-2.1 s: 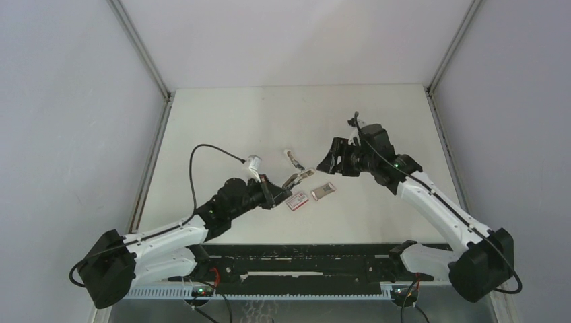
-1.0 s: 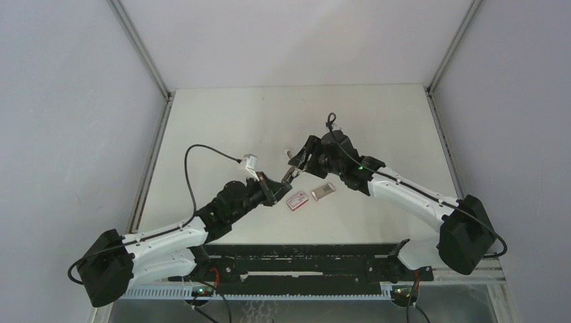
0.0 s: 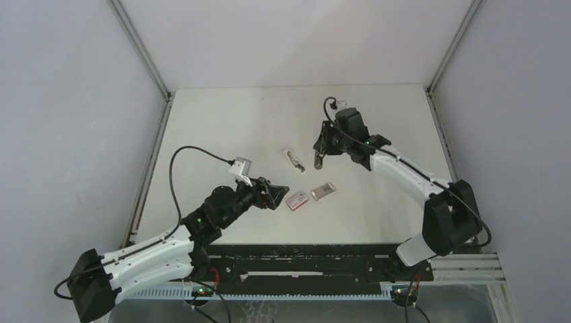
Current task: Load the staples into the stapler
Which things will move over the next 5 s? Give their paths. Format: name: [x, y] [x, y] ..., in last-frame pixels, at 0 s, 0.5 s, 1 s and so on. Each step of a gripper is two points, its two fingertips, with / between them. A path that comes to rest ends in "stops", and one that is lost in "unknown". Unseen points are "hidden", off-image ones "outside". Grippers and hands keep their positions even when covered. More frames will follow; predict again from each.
robot's left gripper: [270, 181]/[287, 186] [253, 179]/[271, 182] [253, 181]/[271, 183] [253, 181]/[271, 183] [251, 182]/[269, 184] [259, 185]/[272, 190] [292, 176]/[302, 183] [273, 170]/[287, 176] [266, 165]/[281, 171] stops
robot's right gripper: [315, 147]/[321, 147] [314, 147]/[319, 145] [312, 151]/[317, 149] [312, 153]/[318, 150] [310, 153]/[324, 148] [328, 146]/[340, 143] [329, 188]/[333, 187] [320, 187]/[323, 187] stops

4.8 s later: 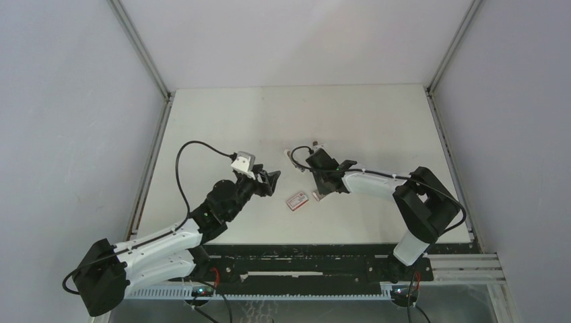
robot's left gripper: [264, 165]/[279, 170] [263, 165]/[279, 170] [263, 165]/[279, 170] [263, 165]/[279, 170] [263, 165]/[279, 170] [263, 166]/[278, 171] [263, 165]/[278, 171] [263, 165]/[278, 171] [260, 163]/[276, 168] [283, 175]/[289, 183] [296, 187]/[297, 194]
robot's right gripper: [323, 189]/[325, 188] [326, 184]/[330, 183] [327, 187]/[331, 187] [327, 185]/[329, 185] [332, 175]/[334, 174] [323, 186]/[328, 185] [324, 188]/[328, 186] [325, 187]/[328, 187] [319, 178]/[321, 178] [302, 172]/[303, 171] [295, 174]/[296, 174]

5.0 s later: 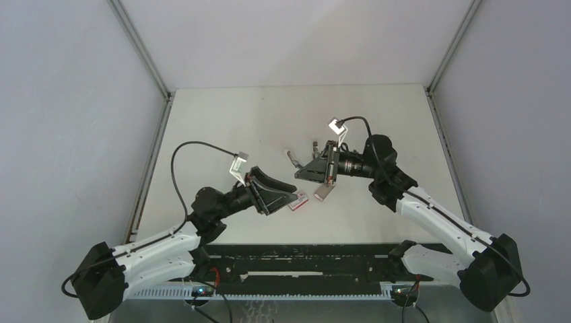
small staple strip: hidden hidden hidden hidden [366, 180] [366, 180] [366, 180] [364, 180] [358, 178] [344, 177] [319, 177]
robot's left gripper: [296, 187]/[297, 194] [277, 177]/[285, 183] [256, 173]/[269, 178] [245, 170]/[260, 175] [242, 170]/[257, 174] [250, 173]/[265, 178] [251, 173]/[265, 178] [250, 172]/[265, 177] [250, 172]/[264, 177] [278, 180]/[289, 185] [303, 180]/[309, 184]
robot's right gripper: [295, 174]/[296, 173] [327, 172]/[330, 172] [351, 177]/[354, 177] [361, 174]/[363, 173] [357, 176]/[364, 171] [365, 176]/[374, 176] [362, 176]/[370, 178] [365, 177]/[369, 178] [367, 178]/[369, 178] [347, 173]/[349, 173] [316, 174]/[317, 174]

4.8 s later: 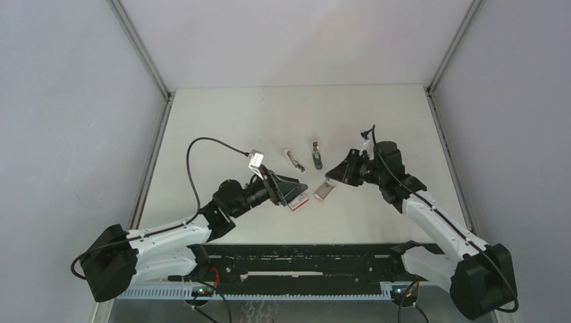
small staple strip: [327, 178] [308, 177] [306, 178] [304, 178] [302, 178] [302, 178] hidden hidden hidden hidden [273, 209]
robot's left gripper: [299, 181]/[307, 185] [306, 181]/[309, 184] [307, 181]/[308, 182] [307, 180]/[307, 181] [306, 181]/[306, 181] [295, 187]/[296, 187] [265, 214]/[267, 214] [267, 212]/[275, 214] [270, 212]/[280, 214] [262, 192]/[275, 193] [220, 175]/[236, 171]
robot's right gripper: [327, 175]/[328, 175] [307, 173]/[308, 173] [304, 176]/[305, 175] [303, 177]/[303, 177] [303, 178]/[304, 176] [318, 170]/[325, 169] [335, 184]/[344, 183] [337, 185]/[347, 184] [337, 187]/[346, 186] [313, 193]/[321, 190] [271, 197]/[275, 192]

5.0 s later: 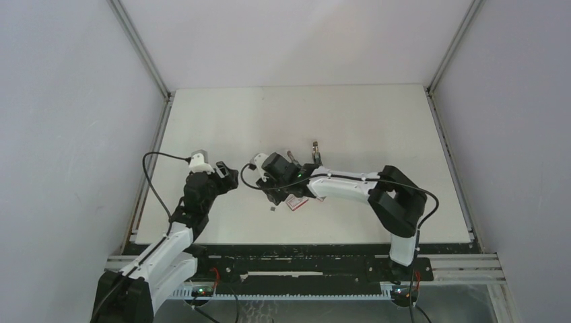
robot's right gripper: [270, 199]/[275, 193] [269, 208]/[272, 201] [270, 211]/[272, 205] [270, 209]/[271, 207] [276, 196]/[277, 194] [295, 165]/[297, 164] [297, 164]/[299, 163] stops

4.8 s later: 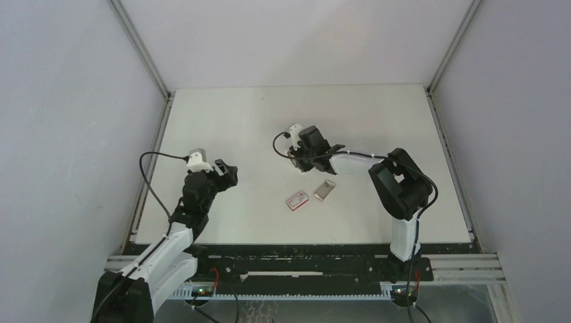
white mini stapler: [294, 161] hidden hidden hidden hidden [305, 178] stops
robot's right gripper: [299, 163]/[301, 162] [299, 164]/[300, 163] [300, 167]/[302, 166] [306, 180]/[307, 179] [307, 180]/[308, 180] [305, 179]/[307, 178] [305, 180]/[307, 179] [304, 180]/[308, 179] [305, 177]/[311, 174] [328, 183]/[334, 181] [327, 187]/[332, 185]

